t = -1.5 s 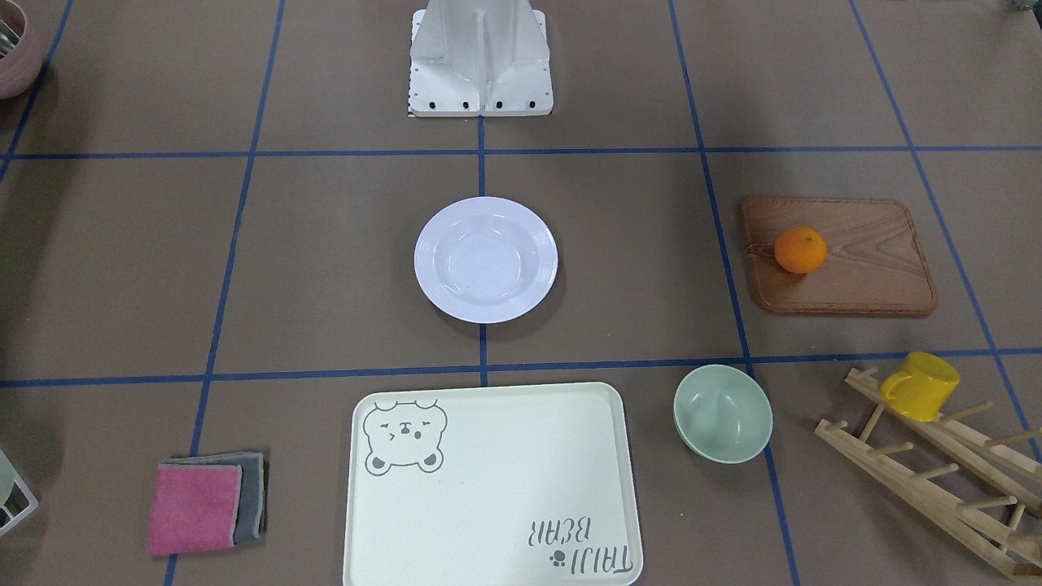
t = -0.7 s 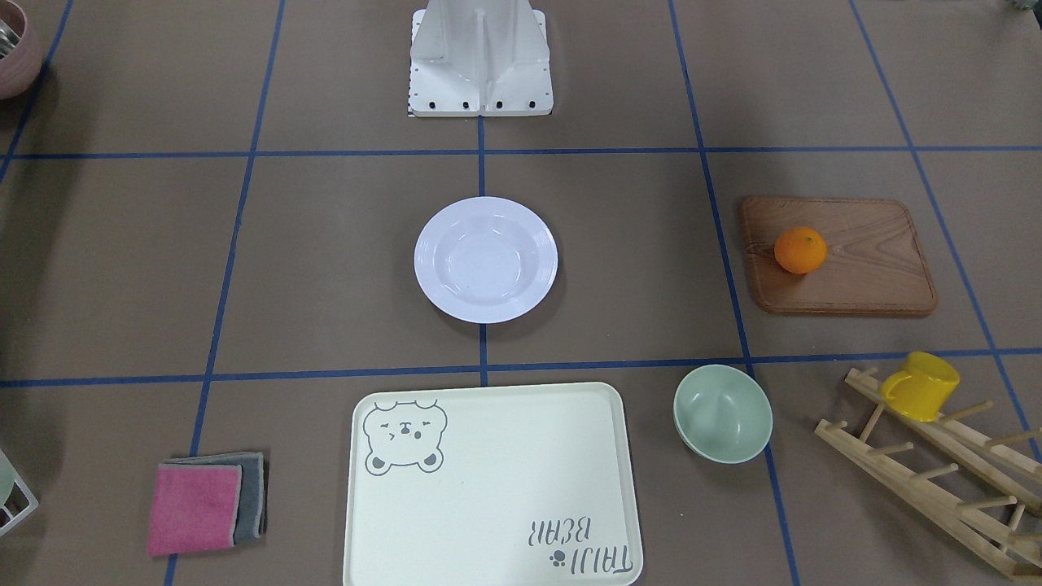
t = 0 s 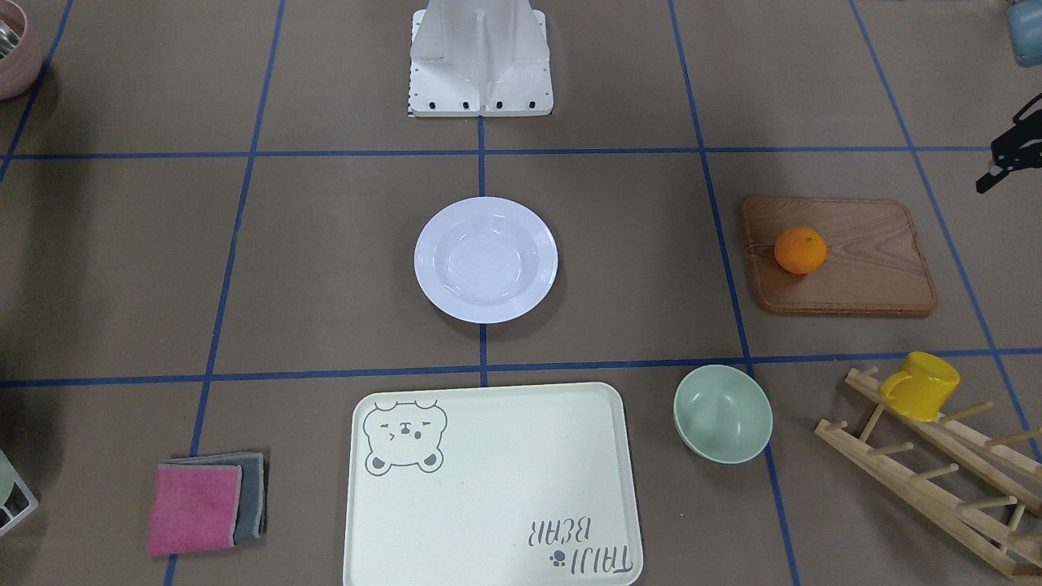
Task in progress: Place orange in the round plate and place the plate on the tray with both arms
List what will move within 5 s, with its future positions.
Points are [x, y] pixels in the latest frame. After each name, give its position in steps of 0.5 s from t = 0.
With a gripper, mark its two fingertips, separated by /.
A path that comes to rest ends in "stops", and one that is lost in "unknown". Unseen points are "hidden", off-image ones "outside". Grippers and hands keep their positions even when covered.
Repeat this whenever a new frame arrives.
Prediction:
orange: [799, 249] [799, 249] [799, 249] [796, 248] [761, 230] [691, 231] [600, 245] [508, 258] [483, 264] stops
robot's left gripper: [1040, 222]/[978, 192] [919, 248]/[859, 232] [841, 253]/[786, 241] [825, 256]/[773, 243] [794, 241]/[750, 227] [692, 223]/[643, 214] [551, 225]/[504, 224] [506, 258]/[461, 258] [516, 258]/[459, 254] [648, 262]/[584, 251] [914, 269]/[840, 248]
robot's right gripper: outside outside outside outside outside [32, 243]/outside [113, 235]/[79, 234] [189, 217]/[160, 217] [256, 211]/[227, 213] [316, 197]/[292, 199] [354, 173]/[334, 177]

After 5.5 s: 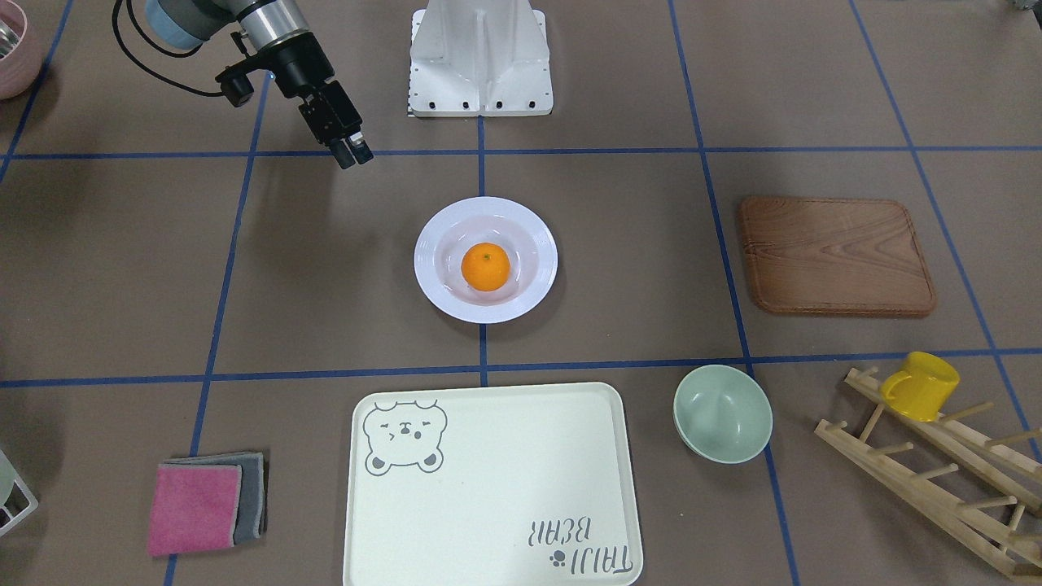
orange: [485, 267] [485, 267] [486, 269] [489, 275] [493, 282] [497, 290] [502, 321] [498, 448] [493, 530] stops
white round plate: [485, 259] [485, 259] [486, 260] [489, 263] [493, 266] [495, 270] [495, 292] [493, 417] [490, 500] stops
robot's right gripper: [370, 168]/[353, 171] [417, 189]/[404, 186] [444, 209]/[429, 202] [459, 234]/[444, 227] [458, 239]/[454, 237] [461, 225]/[460, 225] [453, 236]/[453, 236] [462, 354]/[462, 354] [467, 440]/[466, 438] [466, 408]/[447, 389] [367, 364]/[318, 341]

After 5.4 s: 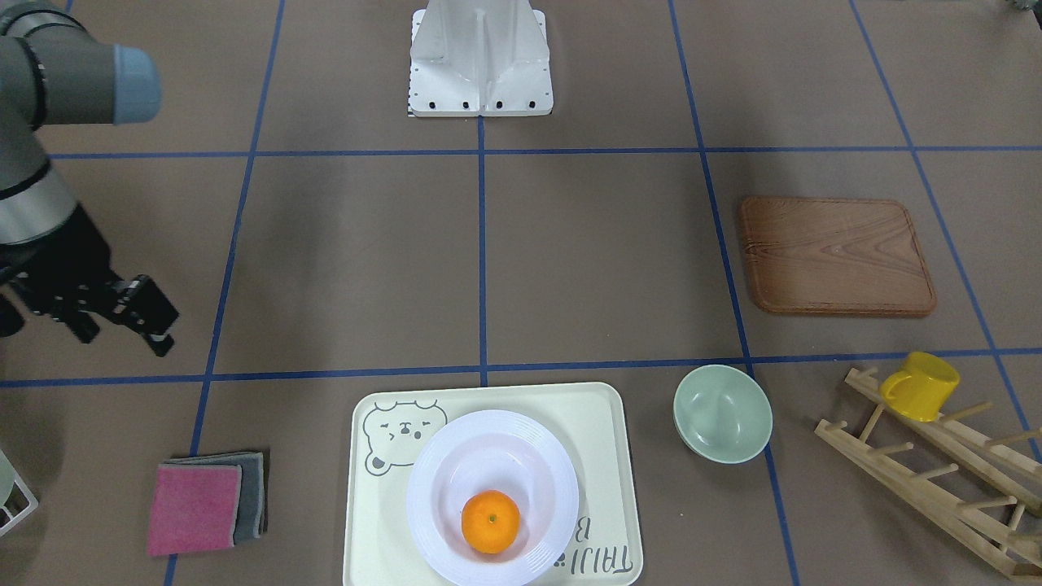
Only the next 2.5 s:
robot's right gripper: [183, 354]/[115, 342] outside outside outside stops

